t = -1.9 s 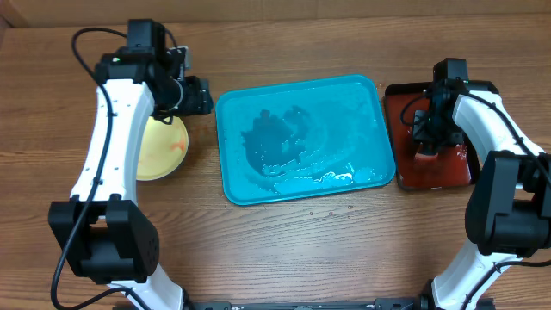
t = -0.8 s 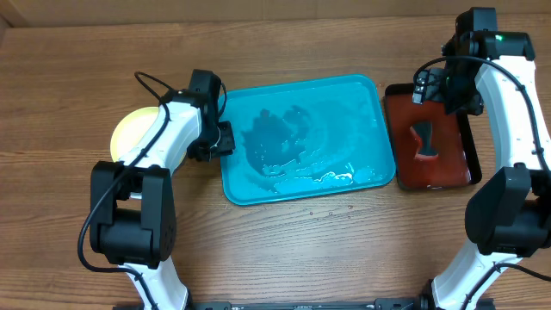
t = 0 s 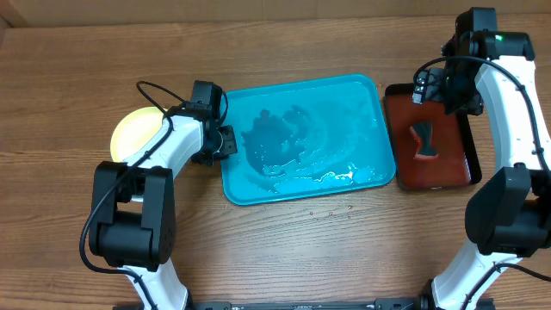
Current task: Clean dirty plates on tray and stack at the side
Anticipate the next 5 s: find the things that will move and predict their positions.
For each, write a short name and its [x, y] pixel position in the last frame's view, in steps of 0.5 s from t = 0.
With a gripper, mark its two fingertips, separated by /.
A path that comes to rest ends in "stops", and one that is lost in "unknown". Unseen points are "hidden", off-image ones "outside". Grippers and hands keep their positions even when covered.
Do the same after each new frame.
robot's left gripper: [221, 154]/[223, 153] [213, 145]/[215, 145] [194, 145]/[216, 145] [173, 116]/[216, 116] [136, 75]/[192, 70] [130, 73]/[188, 68] stops
robot's right gripper: [416, 102]/[455, 109] [416, 102]/[455, 109] [415, 102]/[457, 110] [418, 97]/[462, 105] [442, 76]/[496, 86] [467, 69]/[528, 80] [469, 74]/[531, 85] [457, 87]/[517, 97] [456, 73]/[515, 81] [460, 52]/[523, 56] [439, 115]/[500, 111]

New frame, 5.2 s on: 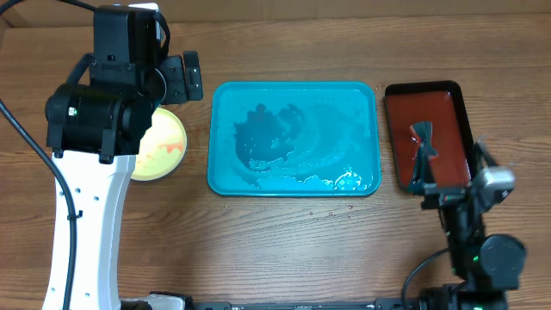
robot's left gripper: [131, 74]/[188, 68] [131, 74]/[188, 68] [131, 74]/[188, 68] [131, 74]/[188, 68] [131, 74]/[188, 68] [123, 67]/[182, 62] [127, 99]/[185, 106] [142, 168]/[194, 172] [147, 180]/[196, 183] stops
robot's right gripper: [420, 145]/[474, 142] [405, 168]/[454, 163] [398, 176]/[444, 172] stops

